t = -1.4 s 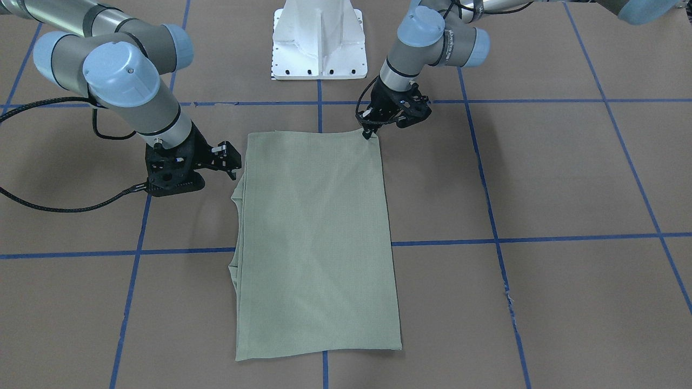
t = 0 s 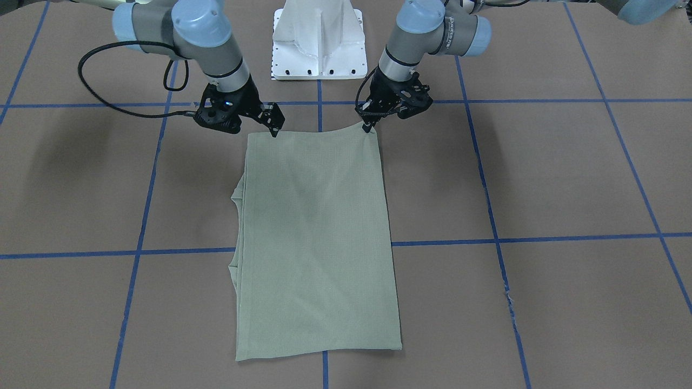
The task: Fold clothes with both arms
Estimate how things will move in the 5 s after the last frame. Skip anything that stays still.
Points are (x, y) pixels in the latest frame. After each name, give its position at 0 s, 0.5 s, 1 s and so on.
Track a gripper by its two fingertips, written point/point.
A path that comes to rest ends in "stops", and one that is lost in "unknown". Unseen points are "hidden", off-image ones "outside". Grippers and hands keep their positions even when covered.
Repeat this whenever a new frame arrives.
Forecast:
sage green shirt: (315, 245) (315, 245) (315, 245) (315, 245) (315, 245) (315, 245) (315, 244) (315, 244) (318, 230) (323, 203) (328, 181)
robot's left gripper: (367, 131)/(366, 131) (367, 130)/(366, 131) (366, 130)/(365, 130) (366, 130)/(365, 130) (366, 130)/(365, 130) (366, 130)/(365, 130) (367, 130)/(365, 130) (367, 130)/(366, 131) (364, 122)/(362, 123) (363, 89)/(362, 89) (369, 54)/(368, 54)
robot's right gripper: (274, 135)/(240, 127) (281, 132)/(253, 118) (276, 141)/(252, 123) (275, 144)/(251, 126) (274, 142)/(250, 125) (272, 143)/(253, 128) (272, 143)/(257, 133) (267, 138)/(265, 137) (268, 134)/(267, 134) (270, 112)/(269, 112) (268, 82)/(268, 81)

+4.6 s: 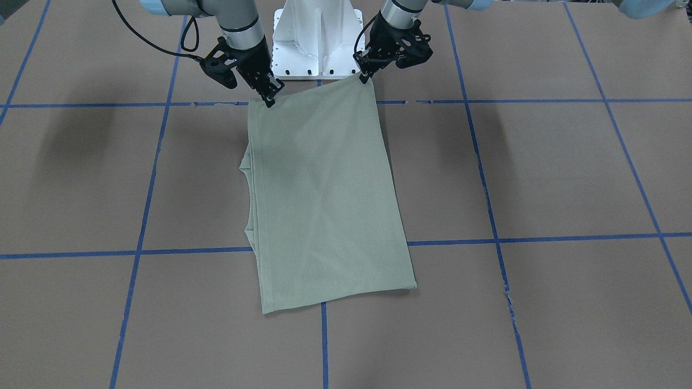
sage green shirt: (324, 199) (329, 177) (332, 178) (334, 192) (336, 203) stops
robot's left gripper: (364, 83)/(363, 83) (369, 53)/(368, 53) (378, 80)/(377, 80) (383, 115)/(382, 116) (392, 149)/(391, 150) (393, 178)/(391, 179) (420, 232)/(409, 241) (467, 253)/(438, 274) (481, 243)/(449, 260) (527, 236)/(490, 246) (656, 230)/(608, 230)
robot's right gripper: (270, 106)/(269, 106) (269, 81)/(268, 80) (279, 105)/(278, 105) (282, 138)/(281, 138) (291, 185)/(290, 185) (300, 213)/(299, 212) (304, 253)/(294, 246) (289, 288)/(259, 265) (289, 277)/(257, 256) (265, 282)/(229, 264) (110, 304)/(63, 297)

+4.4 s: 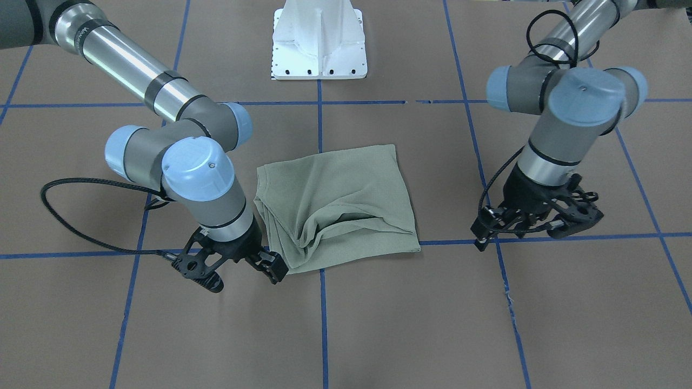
robot's left gripper: (516, 237)/(480, 248) (638, 232)/(592, 234) outside outside outside outside outside outside stops
robot's right gripper: (274, 280)/(239, 261) (133, 304)/(87, 294) outside outside outside outside outside outside outside outside outside

